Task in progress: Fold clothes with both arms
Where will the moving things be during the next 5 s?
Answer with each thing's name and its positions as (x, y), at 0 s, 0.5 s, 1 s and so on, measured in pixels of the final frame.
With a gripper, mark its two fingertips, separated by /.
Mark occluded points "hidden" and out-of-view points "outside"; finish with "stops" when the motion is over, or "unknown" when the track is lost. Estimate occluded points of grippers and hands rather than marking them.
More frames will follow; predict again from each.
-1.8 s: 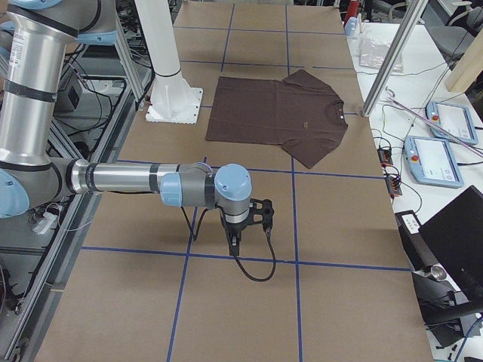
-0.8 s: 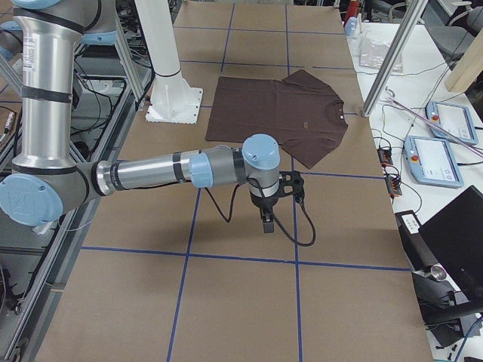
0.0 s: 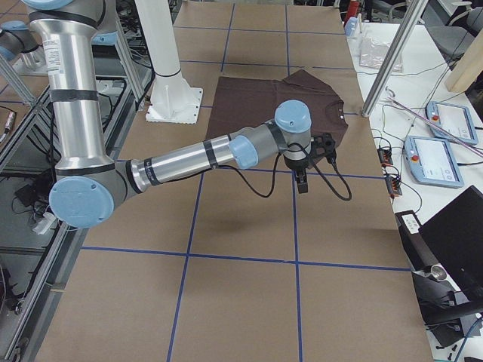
robot's right gripper: (298, 165)/(303, 188) (315, 143)/(314, 161) (315, 149)/(315, 159) (311, 152)/(311, 161) (308, 156)/(307, 165) (309, 161)/(309, 170) (311, 161)/(311, 169) (311, 163)/(311, 169) (314, 159)/(314, 159) (315, 138)/(315, 138) (312, 127)/(312, 127)

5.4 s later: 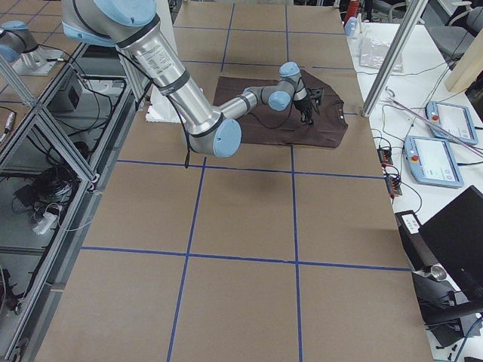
robot's left gripper: outside outside outside (295, 13)/(293, 17) (303, 45)/(303, 49) (305, 63)/(305, 66) (304, 68)/(305, 72) (304, 69)/(304, 72) stops
robot's right gripper: (311, 124)/(311, 125) (313, 112)/(311, 122) (319, 110)/(319, 125) (320, 137)/(325, 155) (315, 168)/(322, 189) (312, 173)/(319, 195) (310, 175)/(317, 197) stops

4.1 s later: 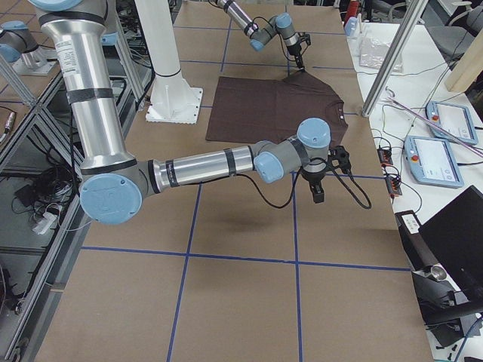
robot's left gripper: (303, 70)/(303, 73) (302, 71)/(303, 73) (303, 72)/(303, 72) (301, 79)/(301, 79) (302, 86)/(302, 86) (303, 85)/(304, 89) (294, 70)/(293, 79) (273, 64)/(271, 71) (249, 69)/(248, 74) (231, 74)/(231, 80) (223, 76)/(223, 82)
robot's right gripper: (309, 177)/(316, 199) (309, 178)/(316, 200) (309, 178)/(316, 200) (310, 177)/(317, 199) (311, 177)/(318, 199) (311, 176)/(318, 198) (302, 159)/(306, 180) (262, 125)/(260, 143) (232, 117)/(227, 133) (224, 114)/(219, 130) (223, 114)/(218, 130)

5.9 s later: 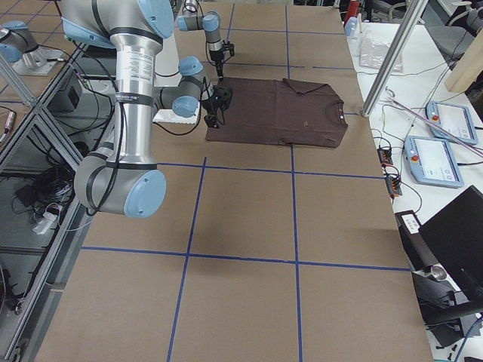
dark brown T-shirt: (276, 113) (276, 113) (276, 112) (276, 112) (276, 112) (276, 112) (276, 112) (277, 112) (275, 110) (270, 106) (264, 102)
robot's left gripper: (222, 78)/(222, 82) (222, 80)/(222, 80) (222, 79)/(222, 80) (221, 78)/(221, 78) (221, 77)/(221, 77) (221, 77)/(221, 77) (221, 77)/(221, 77) (221, 77)/(221, 77) (218, 72)/(218, 72) (208, 46)/(208, 46) (221, 39)/(221, 39)
robot's right gripper: (223, 111)/(218, 128) (222, 111)/(217, 127) (216, 118)/(210, 130) (212, 126)/(205, 136) (209, 131)/(203, 140) (210, 133)/(205, 141) (211, 134)/(206, 142) (210, 138)/(210, 139) (212, 129)/(212, 130) (201, 107)/(201, 107) (215, 99)/(215, 100)

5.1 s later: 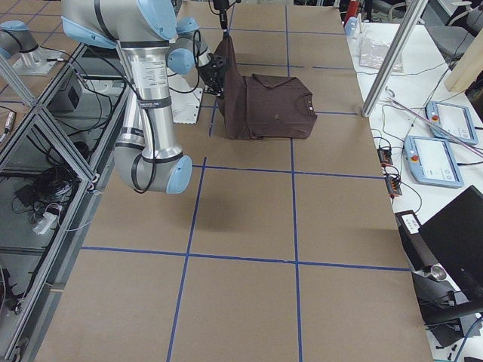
dark brown T-shirt: (263, 102) (271, 103) (277, 104) stops
robot's left gripper: (226, 38)/(226, 38) (258, 41)/(258, 41) (281, 53)/(281, 53) (292, 67)/(292, 67) (295, 71)/(295, 71) (295, 66)/(294, 72) (285, 58)/(284, 66) (265, 63)/(265, 68) (253, 73)/(254, 75) stops
robot's right gripper: (221, 99)/(221, 99) (252, 102)/(252, 102) (273, 111)/(273, 111) (288, 123)/(288, 124) (294, 131)/(293, 132) (296, 127)/(293, 134) (291, 120)/(287, 133) stops

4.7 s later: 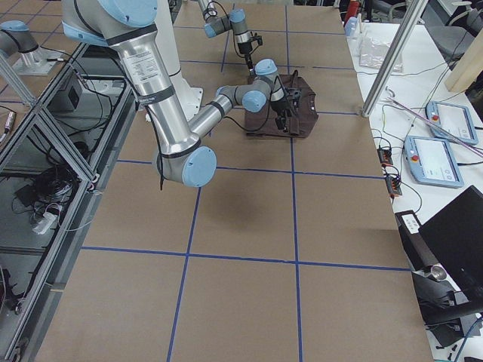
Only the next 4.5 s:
dark brown T-shirt: (281, 105) (279, 102) (281, 99) (293, 93) (305, 88) stops
robot's left gripper: (252, 74)/(252, 76) (252, 73)/(252, 74) (265, 63)/(265, 63) (302, 60)/(302, 60) (325, 59)/(326, 60) (324, 52)/(324, 58) (318, 49)/(317, 57) stops
robot's right gripper: (290, 118)/(286, 132) (290, 118)/(286, 132) (289, 118)/(286, 132) (289, 117)/(286, 131) (287, 111)/(284, 126) (286, 103)/(282, 118) (294, 94)/(291, 107) (293, 99)/(290, 110) (290, 102)/(288, 111) (289, 105)/(287, 112)

